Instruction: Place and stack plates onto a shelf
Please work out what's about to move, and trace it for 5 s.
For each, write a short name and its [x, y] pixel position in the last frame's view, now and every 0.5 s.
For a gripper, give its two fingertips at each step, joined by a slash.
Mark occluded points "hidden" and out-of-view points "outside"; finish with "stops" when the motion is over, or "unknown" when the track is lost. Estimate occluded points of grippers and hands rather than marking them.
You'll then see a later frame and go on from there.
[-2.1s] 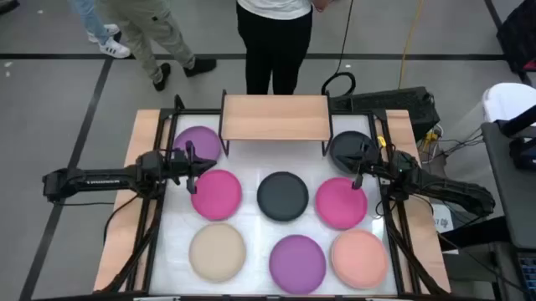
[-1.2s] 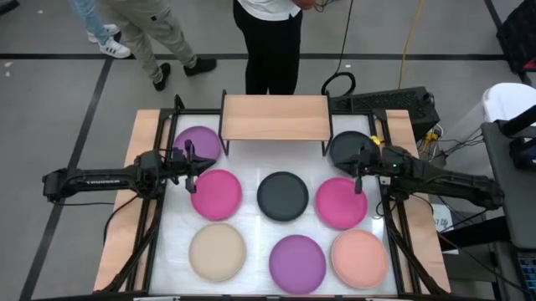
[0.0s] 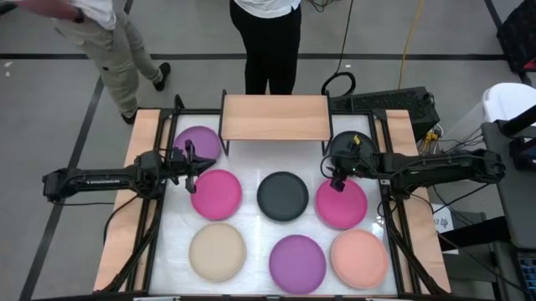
dark gray plate: [353, 152] [353, 152] [353, 152] [353, 152] [353, 152] [353, 152] [353, 151] [351, 144] [343, 126] [335, 108] [323, 101]
robot's right gripper: [327, 167]/[330, 160] [331, 166]/[334, 159] [330, 167]/[334, 160] [330, 167]/[334, 160] [330, 167]/[334, 160] [333, 171]/[337, 164] [337, 171]/[341, 166] [341, 161]/[341, 161] [343, 132]/[344, 132] [331, 121]/[331, 121] [303, 127]/[303, 127]

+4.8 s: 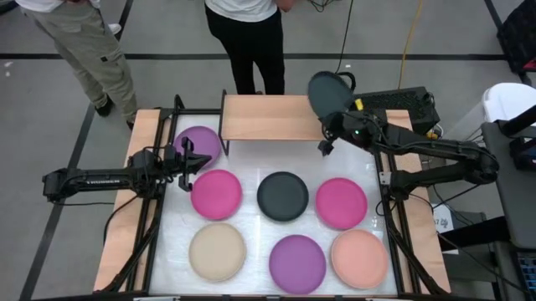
dark gray plate: [331, 97] [312, 108] [302, 116] stops
robot's right gripper: [317, 119]/[317, 119] [295, 133]/[295, 133] [297, 139]/[297, 139] [299, 138]/[301, 133] [292, 159]/[293, 149] [307, 178]/[306, 168] [308, 178]/[306, 167] stops

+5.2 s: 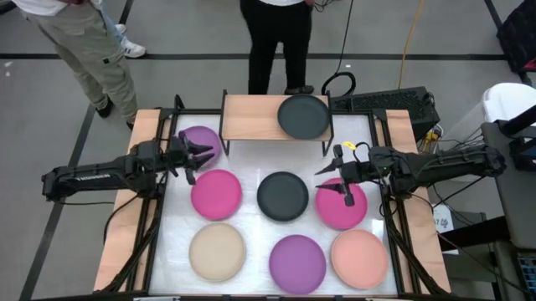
robot's left gripper: [214, 148]/[215, 154] [218, 148]/[220, 154] [215, 147]/[217, 153] [215, 151]/[217, 157] [214, 158]/[216, 163] [208, 161]/[211, 166] [209, 162]/[213, 167] [210, 159]/[214, 164] stops
robot's right gripper: [317, 186]/[315, 176] [329, 185]/[327, 174] [329, 186]/[327, 176] [329, 186]/[327, 176] [329, 187]/[326, 177] [329, 186]/[327, 176] [329, 186]/[327, 176] [329, 186]/[327, 176] [329, 186]/[327, 176] [329, 186]/[327, 176] [346, 197]/[340, 187]

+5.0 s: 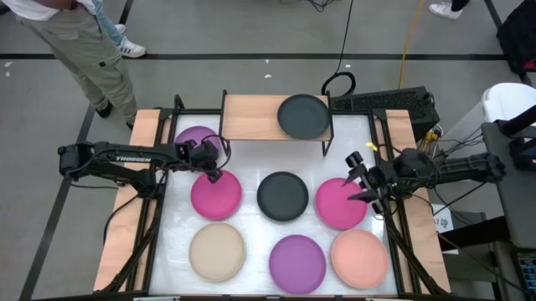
purple plate: [197, 147] [197, 147] [197, 146] [197, 141] [204, 103] [276, 99] [304, 109] [304, 117] stops
robot's left gripper: [212, 158]/[216, 163] [211, 161]/[214, 165] [211, 163]/[212, 164] [210, 153]/[210, 153] [222, 122]/[222, 122] [289, 128]/[289, 129] [303, 129]/[303, 131] [302, 126]/[302, 136] [286, 127]/[289, 142] [277, 162]/[281, 176] [271, 166]/[274, 180]
robot's right gripper: [346, 197]/[340, 187] [336, 193]/[332, 182] [335, 192]/[331, 182] [334, 192]/[331, 182] [335, 191]/[332, 182] [341, 178]/[340, 168] [348, 176]/[347, 166] [348, 176]/[347, 166] [343, 178]/[343, 168] [334, 187]/[335, 179] [330, 185]/[332, 177]

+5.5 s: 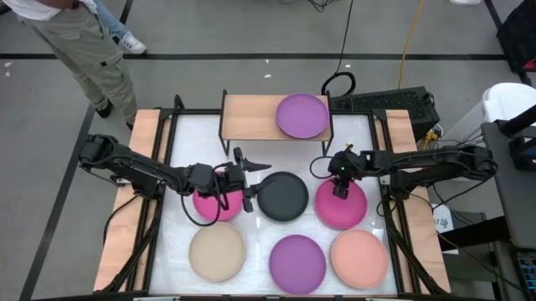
pink plate: [341, 203] [325, 201] [327, 203] [325, 195] [314, 156] [304, 118] [302, 110] [303, 115] stops
dark gray plate: [282, 196] [272, 194] stops
robot's left gripper: [271, 166]/[274, 180] [271, 166]/[274, 180] [271, 166]/[274, 180] [271, 166]/[274, 179] [270, 163]/[273, 176] [259, 161]/[262, 174] [259, 160]/[262, 173] [260, 161]/[263, 174] [260, 173]/[263, 185] [240, 183]/[244, 193] [233, 200]/[239, 209]
robot's right gripper: [331, 181]/[333, 174] [332, 178]/[332, 178] [332, 180]/[332, 180] [331, 171]/[331, 171] [326, 133]/[326, 133] [318, 91]/[318, 91] [321, 91]/[322, 91] [327, 91]/[330, 85] [347, 129]/[348, 122] [336, 143]/[337, 136] [334, 160]/[333, 153]

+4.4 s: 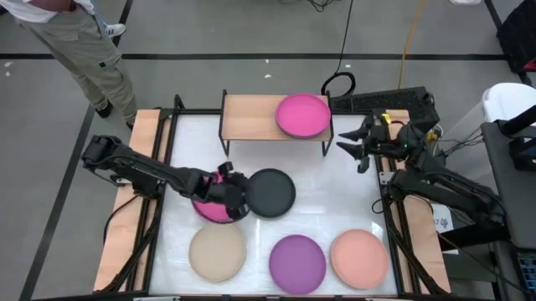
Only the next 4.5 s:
pink plate: [217, 196] [217, 196] [217, 194] [217, 190] [233, 179] [270, 138] [293, 112] [300, 109] stops
robot's left gripper: [247, 182]/[250, 193] [234, 199]/[240, 208] [235, 199]/[241, 208] [232, 201]/[237, 208] [234, 198]/[235, 199] [273, 164]/[273, 164] [286, 127]/[286, 128] [294, 126]/[294, 130] [291, 113]/[293, 128] [261, 114]/[268, 132]
robot's right gripper: [337, 142]/[338, 134] [334, 158]/[333, 150] [333, 163]/[332, 156] [333, 162]/[332, 155] [333, 162]/[332, 155] [333, 162]/[332, 154] [334, 157]/[333, 149] [334, 156]/[333, 148] [334, 159]/[333, 151] [332, 161]/[330, 153]

